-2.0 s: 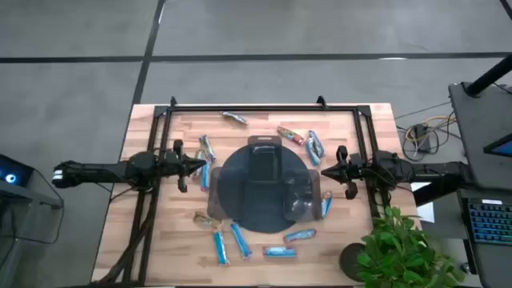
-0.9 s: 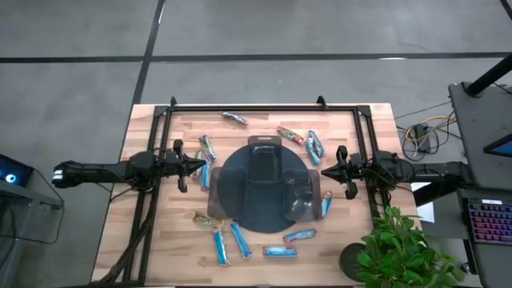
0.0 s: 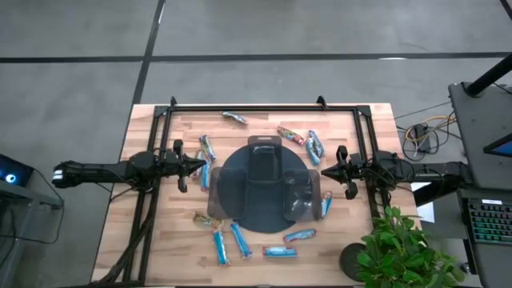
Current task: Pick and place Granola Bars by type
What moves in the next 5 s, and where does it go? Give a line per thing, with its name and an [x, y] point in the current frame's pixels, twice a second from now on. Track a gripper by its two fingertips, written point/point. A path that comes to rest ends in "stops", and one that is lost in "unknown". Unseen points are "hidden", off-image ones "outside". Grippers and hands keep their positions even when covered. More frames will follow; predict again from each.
robot's left gripper: [208, 164]/[208, 164] [208, 164]/[208, 164] [207, 164]/[207, 164] [200, 153]/[200, 153] [181, 134]/[181, 134] [182, 120]/[182, 120] [183, 115]/[183, 115] [185, 117]/[185, 117] [189, 118]/[189, 118] stops
robot's right gripper: [321, 173]/[321, 173] [321, 172]/[321, 172] [322, 171]/[322, 171] [330, 160]/[330, 160] [355, 137]/[355, 137] [341, 128]/[341, 128] [346, 112]/[346, 112] [341, 115]/[341, 115] [329, 120]/[329, 120] [321, 122]/[322, 120] [318, 125]/[319, 117]

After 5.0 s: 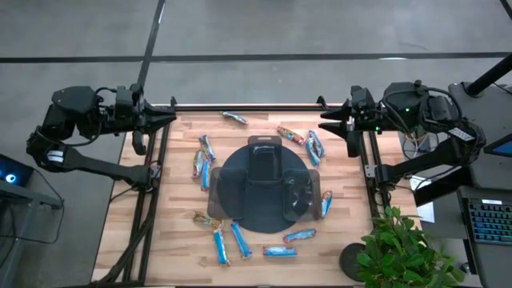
robot's right gripper: [318, 125]/[319, 117] [318, 125]/[319, 117] [305, 129]/[308, 119] [286, 129]/[291, 119] [278, 123]/[285, 115] [284, 128]/[290, 120] [288, 124]/[293, 116] [291, 129]/[297, 122] [293, 135]/[298, 128] [295, 140]/[298, 132] [292, 141]/[296, 133]

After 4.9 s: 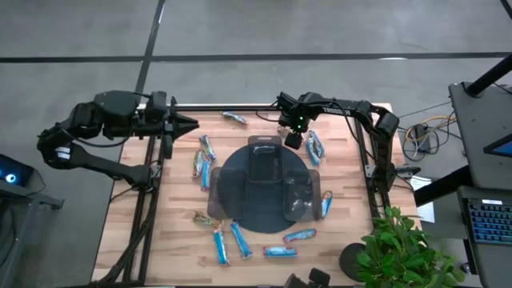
red and gold granola bar: [290, 135] [290, 135] [290, 135] [290, 135] [290, 135] [290, 134] [290, 127] [280, 118] [257, 134] [240, 167] [228, 184]
robot's left gripper: [200, 122]/[200, 124] [200, 123]/[201, 125] [200, 123]/[201, 124] [200, 123]/[201, 125] [201, 123]/[202, 125] [201, 123]/[202, 125] [201, 123]/[202, 125] [200, 125]/[200, 127] [190, 129]/[190, 129] [181, 128]/[181, 128] [176, 131]/[176, 131]
robot's right gripper: [293, 141]/[296, 133] [293, 142]/[297, 134] [294, 142]/[298, 134] [293, 142]/[298, 135] [295, 143]/[298, 138] [295, 139]/[295, 137] [295, 133]/[295, 132] [285, 123]/[286, 122] [263, 139]/[263, 138] [245, 173]/[245, 171] [231, 188]/[231, 187]

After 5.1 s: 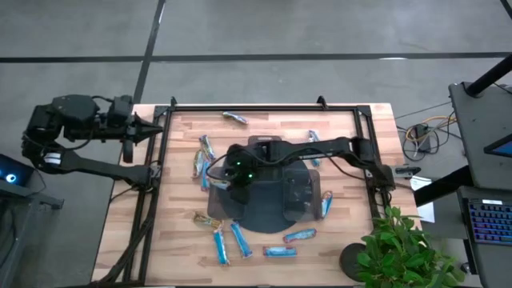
robot's left gripper: [175, 131]/[175, 131] [171, 134]/[171, 134] [170, 136]/[170, 136] [170, 136]/[170, 136] [180, 136]/[180, 136] [186, 138]/[191, 142] [182, 138]/[191, 141] [185, 145]/[193, 148] [189, 160]/[197, 162] [193, 160]/[201, 160] [194, 155]/[202, 155]
robot's right gripper: [228, 188]/[228, 187] [231, 192]/[231, 189] [230, 188]/[231, 181] [244, 154]/[244, 150] [272, 135]/[272, 135] [274, 137]/[274, 137] stops

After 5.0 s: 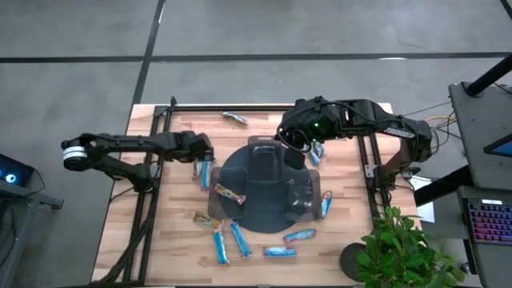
blue granola bar: [198, 164] [198, 164] [197, 165] [196, 166] [197, 160] [211, 157] [225, 177] [229, 192] [231, 198] [229, 201] [229, 202]
robot's left gripper: [194, 155]/[202, 155] [197, 156]/[205, 156] [198, 159]/[205, 160] [199, 159]/[202, 160] [199, 150]/[202, 151] [222, 145]/[224, 146] [237, 177]/[238, 180] [238, 189]/[239, 191] [234, 189]/[236, 195] [238, 190]/[239, 192] [245, 172]/[245, 172]
robot's right gripper: [276, 137]/[276, 137] [276, 137]/[276, 137] [276, 137]/[276, 137] [276, 136]/[276, 136] [277, 136]/[277, 136] [277, 136]/[277, 136] [277, 136]/[277, 136] [277, 137]/[277, 136] [277, 137]/[277, 137] [284, 137]/[284, 137] [293, 143]/[293, 143]

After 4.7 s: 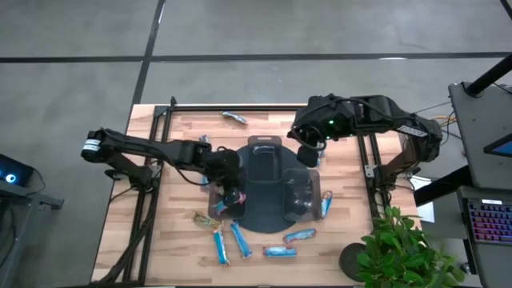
robot's left gripper: [243, 187]/[243, 187] [237, 161]/[237, 161] [223, 146]/[223, 146] [219, 147]/[219, 147] [214, 146]/[214, 146] [207, 147]/[207, 147] stops
robot's right gripper: [288, 135]/[289, 135] [294, 155]/[294, 155] [282, 178]/[282, 178] [281, 209]/[281, 209] [278, 226]/[278, 226] [278, 250]/[276, 246] [276, 258]/[273, 246] [277, 261]/[274, 249] [277, 260]/[274, 248] [277, 258]/[275, 248] [276, 253]/[276, 251]

